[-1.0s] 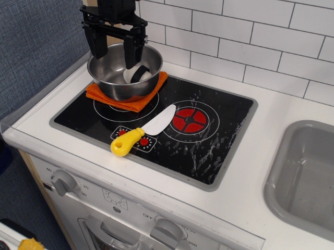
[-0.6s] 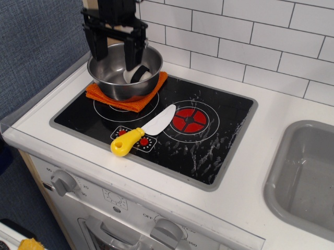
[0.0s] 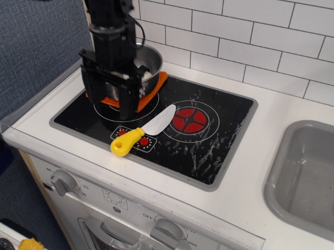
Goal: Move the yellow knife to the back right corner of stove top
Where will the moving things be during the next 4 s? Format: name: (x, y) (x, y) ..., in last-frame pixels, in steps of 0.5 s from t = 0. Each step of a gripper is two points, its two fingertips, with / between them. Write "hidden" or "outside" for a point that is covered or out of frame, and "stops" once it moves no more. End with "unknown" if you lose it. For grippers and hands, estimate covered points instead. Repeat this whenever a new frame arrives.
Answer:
toy knife with yellow handle: (142, 131) (142, 131) (144, 133) (167, 117) (222, 73) (226, 91) (225, 99) stops
black robot gripper: (95, 103)/(127, 119) (104, 133)/(130, 147) (111, 144)/(127, 155) (133, 130)/(152, 141) (194, 90)/(216, 97) (200, 110)/(224, 117) (196, 115)/(230, 125) (196, 114)/(230, 124) (195, 111)/(226, 123)

